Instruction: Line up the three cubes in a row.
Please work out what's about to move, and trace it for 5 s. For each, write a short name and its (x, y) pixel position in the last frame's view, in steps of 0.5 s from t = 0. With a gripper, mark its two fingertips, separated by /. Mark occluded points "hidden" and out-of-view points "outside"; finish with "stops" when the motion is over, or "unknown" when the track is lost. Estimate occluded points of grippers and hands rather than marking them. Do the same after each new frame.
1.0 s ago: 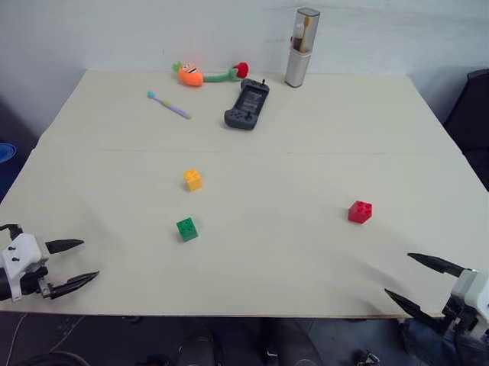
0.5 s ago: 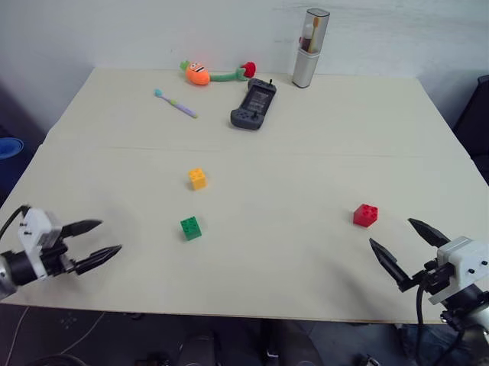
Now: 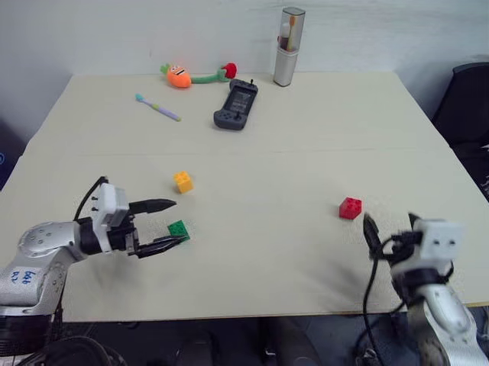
red toy brick: (350, 208) (357, 210) (332, 217) (300, 234) (298, 234) (305, 236) (302, 235) (306, 236) stops
green toy brick: (179, 232) (182, 230) (182, 230) (184, 230) (182, 230) (189, 228) (186, 229) (190, 220) (251, 230) (268, 236) (260, 233)
yellow toy brick: (183, 181) (186, 181) (186, 181) (189, 180) (186, 181) (196, 178) (192, 179) (196, 178) stops
left gripper: (176, 203)/(187, 237) (185, 204)/(196, 238) (183, 204)/(193, 239) (175, 217)/(185, 250) (124, 216)/(141, 242) (86, 239)/(108, 257) (193, 208)/(206, 237) (201, 211)/(206, 226) (264, 225)/(262, 242) (280, 231)/(278, 248) (263, 225)/(262, 243)
right gripper: (410, 213)/(365, 213) (359, 207)/(342, 205) (336, 208)/(318, 221) (296, 223)/(294, 243) (303, 199)/(303, 240) (317, 213)/(311, 257) (311, 222)/(306, 265) (323, 227)/(315, 269) (340, 225)/(331, 268) (340, 225)/(330, 268) (339, 229)/(331, 271)

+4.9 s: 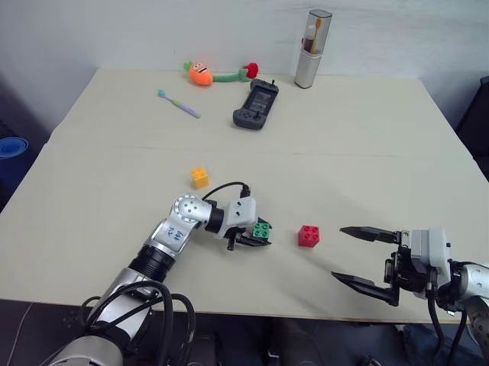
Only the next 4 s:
yellow toy brick: (200, 177) (200, 177) (203, 177) (201, 177) (199, 178) (197, 197) (211, 221) (207, 223) (204, 224)
left gripper: (272, 227)/(271, 243) (225, 219)/(226, 243) (152, 209)/(167, 229) (160, 183)/(180, 201) (204, 166)/(215, 181) (208, 189)/(208, 204) (221, 213)/(218, 230) (202, 206)/(199, 233) (175, 201)/(172, 235)
right gripper: (339, 230)/(331, 272) (336, 225)/(329, 268) (338, 207)/(326, 249) (338, 197)/(322, 237) (341, 202)/(323, 241) (343, 212)/(326, 250) (337, 214)/(324, 256) (342, 208)/(330, 250) (346, 208)/(337, 253)

